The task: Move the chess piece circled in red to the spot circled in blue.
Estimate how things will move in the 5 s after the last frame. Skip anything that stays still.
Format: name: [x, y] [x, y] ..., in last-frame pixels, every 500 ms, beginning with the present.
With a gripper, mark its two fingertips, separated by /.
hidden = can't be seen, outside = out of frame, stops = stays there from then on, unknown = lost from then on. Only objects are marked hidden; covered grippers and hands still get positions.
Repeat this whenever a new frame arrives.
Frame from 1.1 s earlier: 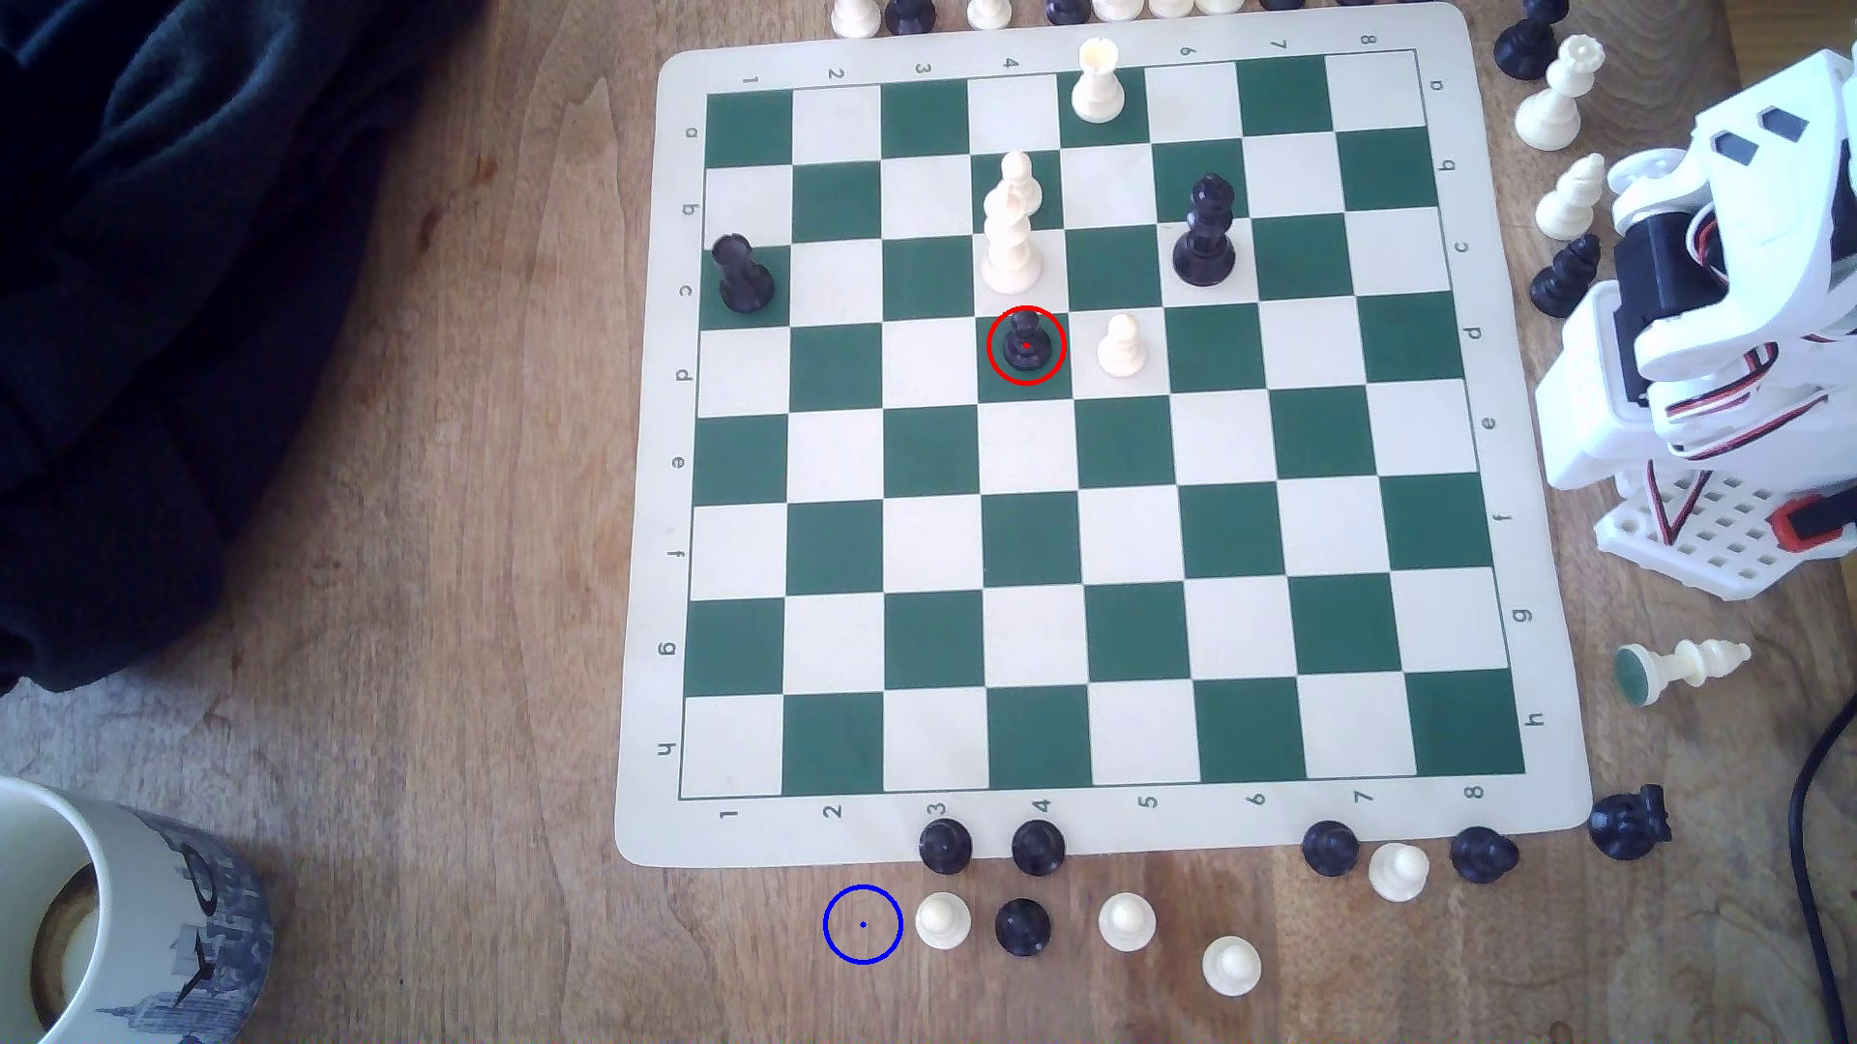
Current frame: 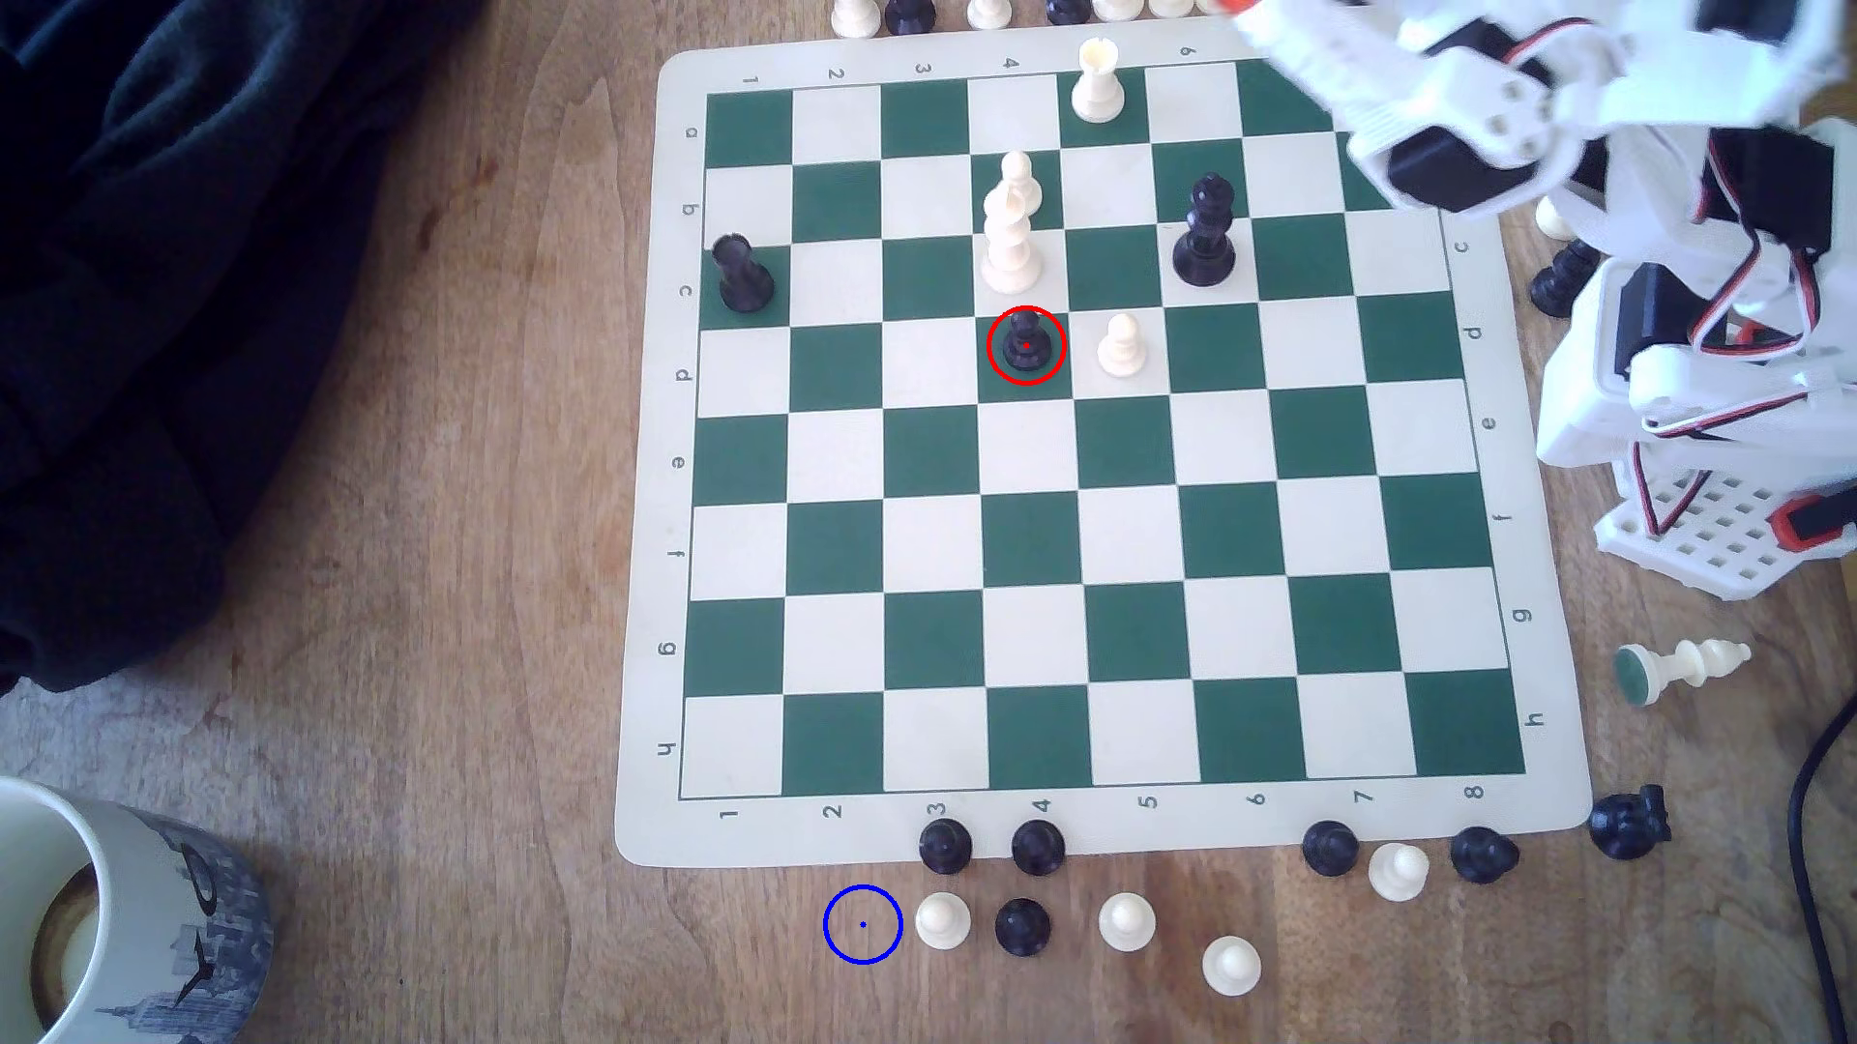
black pawn: [1027, 345] [1027, 345] [1027, 345] [1027, 345] hidden hidden hidden hidden [995, 444] [956, 573] [892, 787]
gripper: outside [1105, 119]/[1105, 120] [1073, 240]/[1075, 241] [1049, 308]/[1081, 321] [1024, 328]/[1065, 344] [1042, 352]/[1082, 367] [1010, 344]/[1051, 360] [1006, 342]/[1023, 349] [988, 341]/[1005, 347] [964, 638]/[982, 636] [884, 873]/[902, 866]

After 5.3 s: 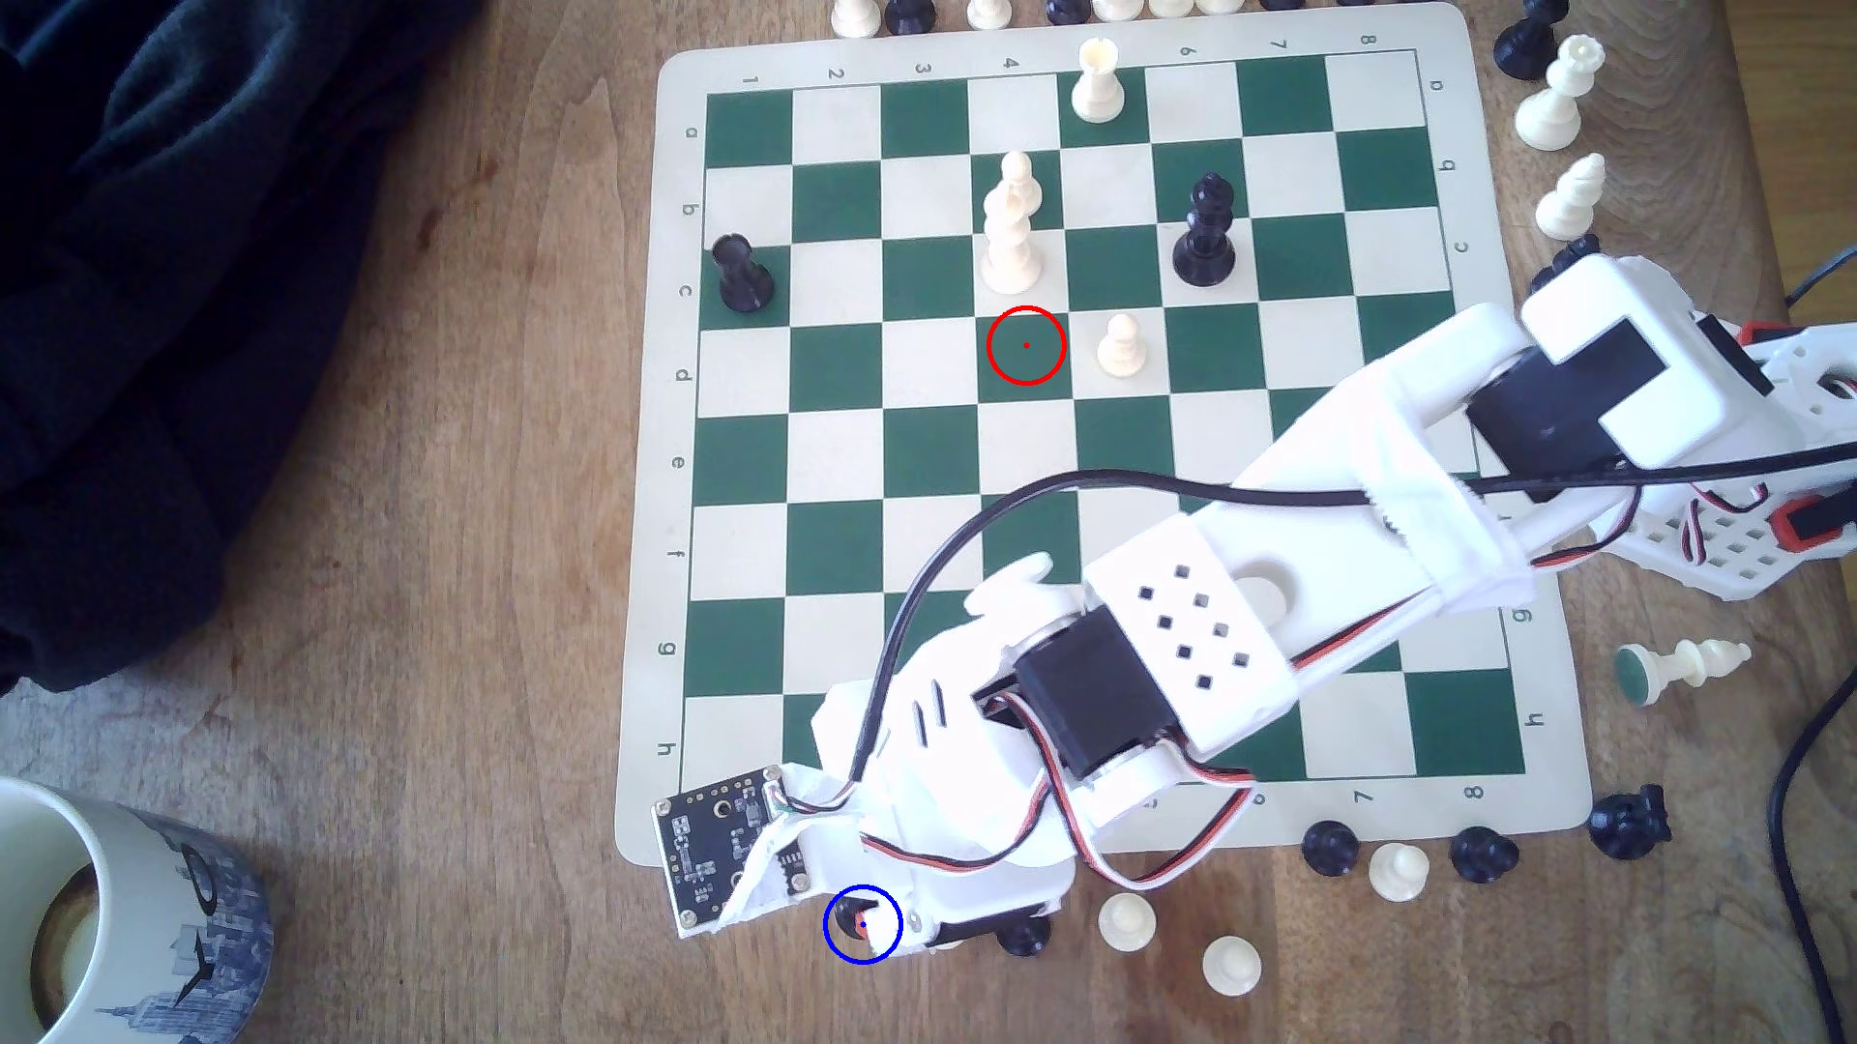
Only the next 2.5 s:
black pawn: [853, 916] [860, 868] [871, 862] hidden hidden [882, 867]
gripper: [869, 920]/[887, 912] [862, 861]/[879, 854] [877, 865]/[894, 858] [870, 870]/[887, 863] [871, 866]/[912, 849] [868, 815]/[924, 797]

